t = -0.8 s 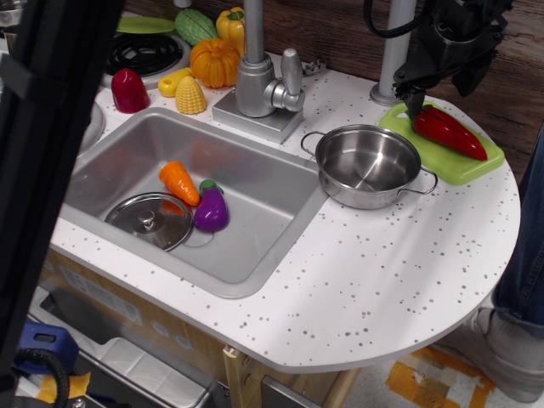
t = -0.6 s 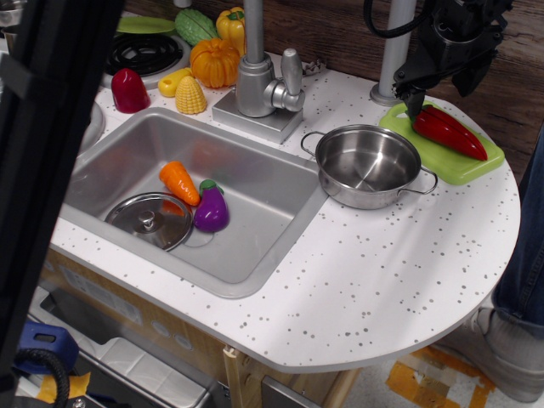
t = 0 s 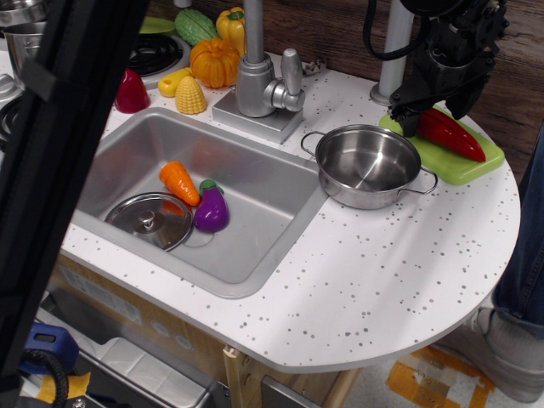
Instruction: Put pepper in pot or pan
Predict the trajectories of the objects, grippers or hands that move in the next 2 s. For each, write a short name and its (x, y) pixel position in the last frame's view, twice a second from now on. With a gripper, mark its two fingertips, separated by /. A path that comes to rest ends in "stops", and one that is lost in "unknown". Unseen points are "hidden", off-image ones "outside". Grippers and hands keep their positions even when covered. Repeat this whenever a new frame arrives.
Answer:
red chili pepper: (447, 133) (443, 135) (424, 123) (405, 112) (385, 112)
black robot gripper: (409, 136)/(457, 117) (413, 133)/(449, 119) (394, 120)/(430, 108) (375, 107)/(412, 98) (356, 107)/(394, 99)

